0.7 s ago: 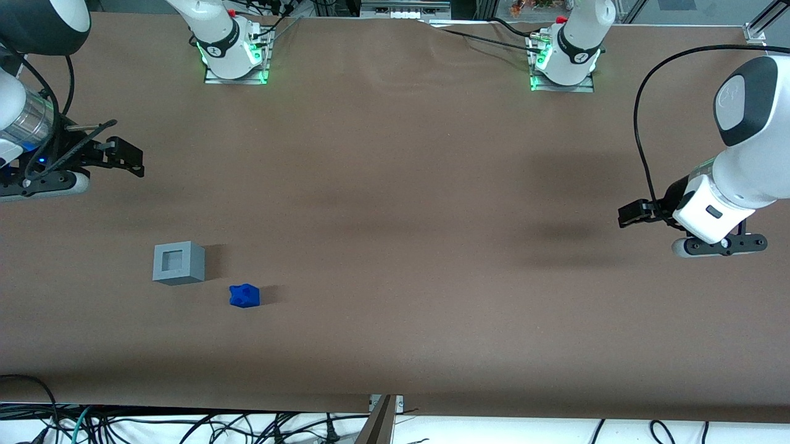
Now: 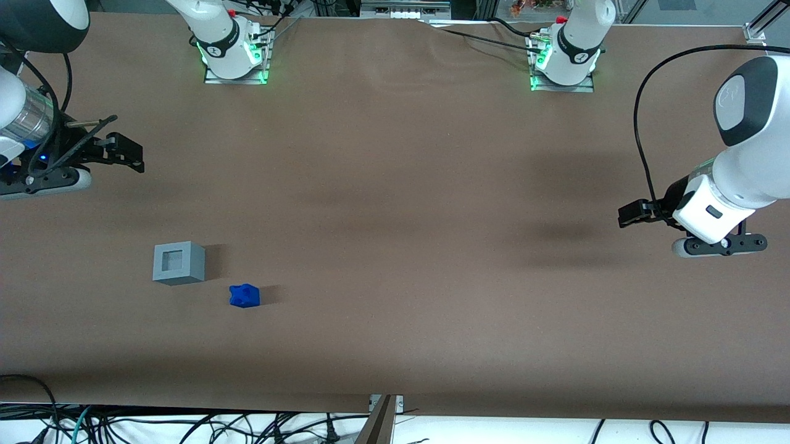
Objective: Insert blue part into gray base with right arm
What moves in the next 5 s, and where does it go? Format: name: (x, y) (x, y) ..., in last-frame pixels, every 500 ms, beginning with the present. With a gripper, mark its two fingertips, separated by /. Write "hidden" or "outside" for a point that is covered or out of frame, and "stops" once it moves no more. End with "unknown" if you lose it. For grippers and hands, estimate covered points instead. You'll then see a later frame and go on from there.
blue part: (244, 296) (244, 296) (244, 296) (244, 296) (244, 296) (244, 296) (244, 296) (244, 296) (244, 296) (239, 293) (182, 272)
gripper: (90, 175)/(139, 168) (90, 175)/(139, 168) (90, 174)/(140, 167) (90, 174)/(140, 167) (107, 204)/(154, 196) (196, 271)/(232, 264) (218, 286)/(253, 277) (224, 297)/(255, 288) (231, 297)/(255, 290) (230, 295)/(248, 289) (167, 274)/(187, 267)

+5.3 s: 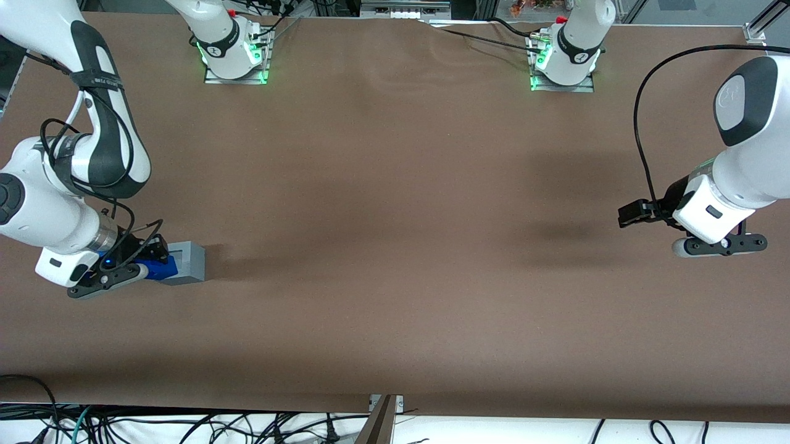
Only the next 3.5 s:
gripper: (144, 268)/(165, 261) (139, 260)/(159, 255) (144, 259)/(164, 256) (146, 259)/(165, 257) (149, 260)/(168, 258) (156, 260)/(175, 258) (156, 261)/(176, 259) (132, 257)/(170, 254)

